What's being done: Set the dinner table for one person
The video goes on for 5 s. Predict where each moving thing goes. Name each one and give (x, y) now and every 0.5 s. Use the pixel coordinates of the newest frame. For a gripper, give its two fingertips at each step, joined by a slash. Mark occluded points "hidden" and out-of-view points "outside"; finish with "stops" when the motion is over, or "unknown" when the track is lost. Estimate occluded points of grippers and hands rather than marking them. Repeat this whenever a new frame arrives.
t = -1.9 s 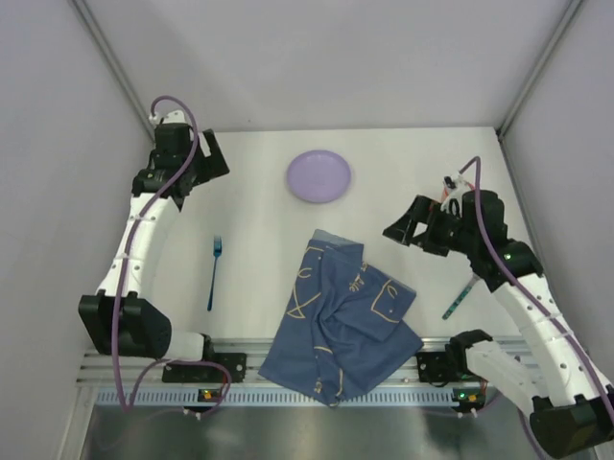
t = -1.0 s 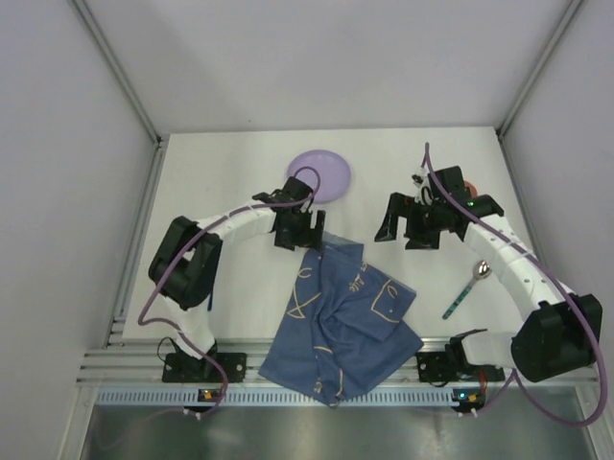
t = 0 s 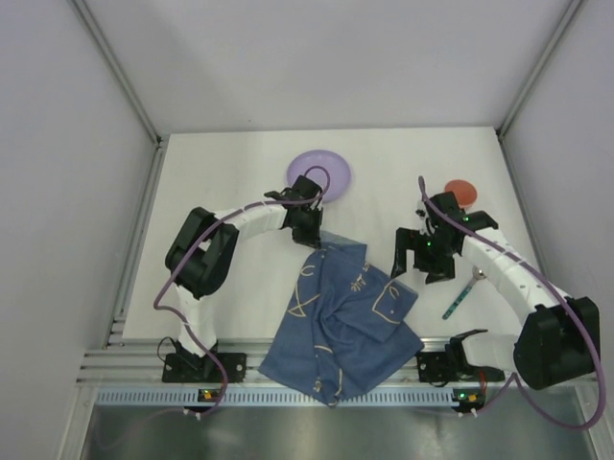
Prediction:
blue cloth placemat: (341, 321) (338, 324) (337, 325) (341, 312) (340, 275) (345, 273) (346, 273) (346, 272) (344, 271) stops
robot's left gripper: (319, 247)/(319, 247) (303, 251)/(303, 251) (301, 253)/(301, 253) (281, 239)/(281, 239) (249, 221)/(249, 221) (239, 210)/(272, 213) (280, 282)/(308, 282) (286, 284)/(313, 285) (265, 280)/(292, 284) (262, 262)/(289, 268) (267, 208)/(299, 207)
robot's right gripper: (393, 275)/(425, 280) (393, 298)/(418, 305) (392, 282)/(395, 283) (407, 229)/(407, 229) (426, 197)/(426, 197) (405, 190)/(433, 194) (398, 265)/(398, 265) (395, 279)/(395, 279) (405, 277)/(405, 277) (414, 280)/(414, 280) (403, 241)/(417, 245)

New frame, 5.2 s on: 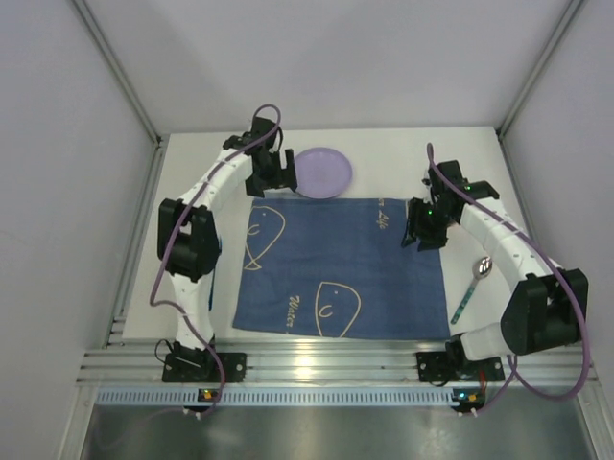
purple plate: (320, 172) (322, 173) (330, 174) (334, 165) (355, 236) (353, 265) (344, 258) stops
orange cup: (457, 202) (457, 202) (457, 202) (457, 202) (457, 202) (457, 202) (457, 202) (457, 202) (446, 200) (421, 207) (412, 218)
robot's left gripper: (265, 196)/(294, 191) (284, 187)/(305, 182) (300, 181)/(300, 181) (303, 172)/(303, 172) (327, 262)/(327, 262) (318, 257)/(318, 257) (295, 258)/(315, 259) (285, 258)/(306, 259) (257, 249)/(280, 247) (209, 262)/(234, 254) (196, 271)/(217, 265)
robot's right gripper: (404, 245)/(418, 248) (407, 256)/(421, 260) (406, 259)/(420, 262) (405, 257)/(419, 260) (403, 255)/(417, 258) (404, 258)/(419, 261) (424, 190)/(440, 195) (442, 188)/(453, 192) (442, 190)/(443, 191) (403, 209)/(404, 209) (391, 206)/(409, 208)

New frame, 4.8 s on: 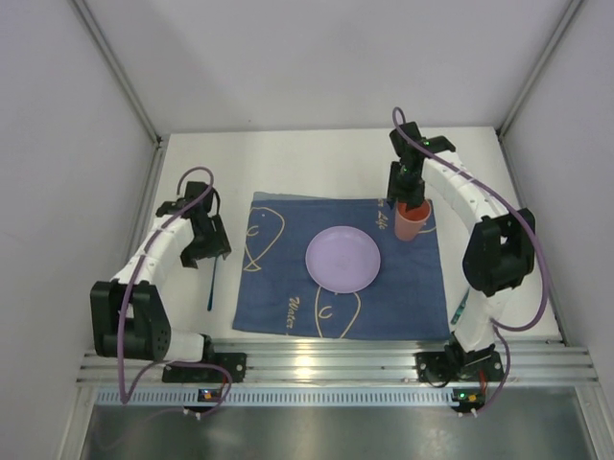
blue fork: (214, 272) (215, 272) (217, 271) (229, 265) (255, 260) (273, 257) stops
green-handled spoon: (471, 289) (471, 289) (471, 289) (471, 289) (471, 289) (471, 289) (471, 289) (470, 287) (470, 275) (434, 258) (406, 275)
robot's left gripper: (197, 266)/(223, 258) (204, 277)/(218, 273) (218, 274)/(218, 274) (240, 244)/(240, 244) (273, 252)/(273, 252) (248, 250)/(276, 245) (205, 254)/(232, 244) (196, 253)/(222, 242) (196, 252)/(221, 241) (195, 249)/(221, 236) (195, 245)/(222, 231)
robot's right gripper: (393, 207)/(405, 209) (395, 199)/(414, 202) (402, 207)/(422, 210) (416, 215)/(437, 220) (422, 223)/(444, 228) (444, 231)/(471, 244) (449, 250)/(473, 268) (468, 278)/(483, 295) (468, 284)/(470, 286) (436, 225)/(439, 227) (408, 280)/(411, 280)

